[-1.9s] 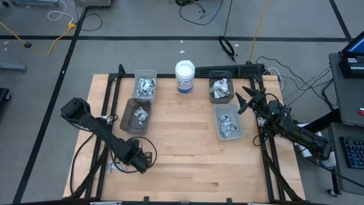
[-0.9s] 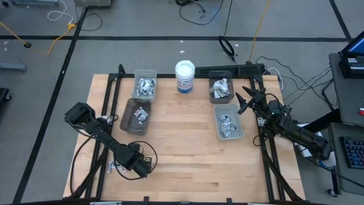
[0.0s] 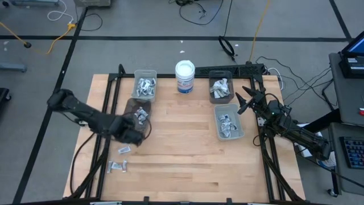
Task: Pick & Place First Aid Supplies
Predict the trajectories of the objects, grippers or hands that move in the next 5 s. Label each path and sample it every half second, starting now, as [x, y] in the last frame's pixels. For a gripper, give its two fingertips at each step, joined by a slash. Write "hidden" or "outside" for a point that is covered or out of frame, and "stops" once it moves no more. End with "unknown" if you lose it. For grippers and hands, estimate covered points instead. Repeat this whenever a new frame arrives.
small white first aid packet: hidden [130, 126] [133, 121] [135, 118] [138, 119] [138, 119] hidden [138, 119] stops
robot's left gripper: [125, 140]/[125, 140] [129, 123]/[129, 123] [131, 112]/[131, 112] [136, 115]/[136, 115] [135, 116]/[139, 117] [135, 118]/[141, 120] [133, 135]/[138, 136] [124, 149]/[129, 151] [118, 145]/[121, 149] [121, 147]/[123, 151] [121, 150]/[123, 153]

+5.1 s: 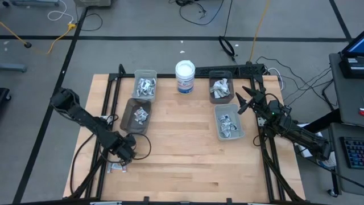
small white first aid packet: hidden hidden hidden [123, 143] [127, 123] [133, 115] [135, 117] [138, 119] hidden [138, 120] [138, 120]
robot's left gripper: [122, 152]/[123, 153] [125, 157]/[125, 157] [118, 150]/[118, 150] [122, 139]/[122, 139] [129, 120]/[129, 120] [131, 113]/[131, 113] [137, 115]/[137, 115] [135, 115]/[141, 117] [133, 121]/[139, 123] [126, 142]/[131, 143] [115, 156]/[122, 157]

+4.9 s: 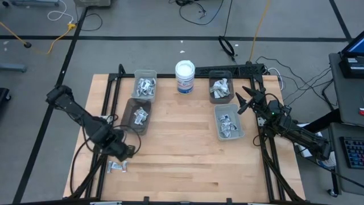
small white first aid packet: [125, 166] hidden hidden hidden hidden hidden hidden [131, 120] [135, 120] stops
robot's left gripper: [116, 154]/[122, 155] [118, 161]/[124, 163] [121, 164]/[127, 166] [126, 167]/[126, 167] [124, 160]/[125, 160] [124, 152]/[124, 152] [130, 133]/[130, 133] [131, 119]/[131, 119] [135, 117]/[135, 117] [134, 117]/[136, 118] [135, 115]/[140, 120]

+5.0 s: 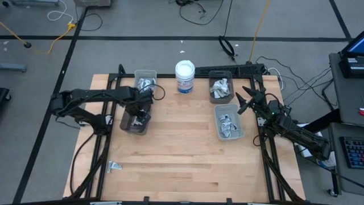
robot's left gripper: [135, 115]/[140, 120] [131, 117]/[133, 123] [125, 133]/[126, 140] [114, 147]/[114, 155] [114, 159]/[113, 166] [116, 163]/[115, 170] [119, 167]/[118, 171] [119, 168]/[119, 168] [121, 161]/[121, 161] [127, 145]/[127, 145] [136, 128]/[136, 128]

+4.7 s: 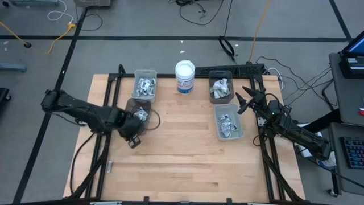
robot's left gripper: [131, 138]/[131, 138] [138, 120]/[138, 120] [135, 113]/[135, 113] [135, 114]/[138, 116] [134, 115]/[139, 119] [129, 120]/[134, 123] [125, 135]/[131, 138] [118, 154]/[124, 157] [113, 161]/[120, 163] [108, 163]/[115, 165] [105, 165]/[111, 167]

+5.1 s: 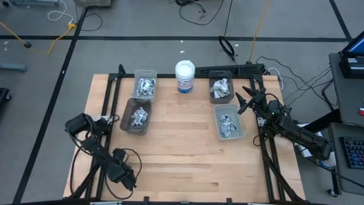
small white first aid packet: hidden hidden hidden hidden [128, 132] [131, 126] [134, 121] stops
robot's left gripper: [106, 165]/[111, 167] [111, 168]/[111, 168] [120, 166]/[120, 166] [120, 158]/[120, 158] [127, 135]/[127, 135] [130, 115]/[130, 115] [140, 112]/[140, 112] [144, 111]/[145, 113] [150, 101]/[155, 107] [150, 97]/[156, 105] [144, 95]/[148, 104]

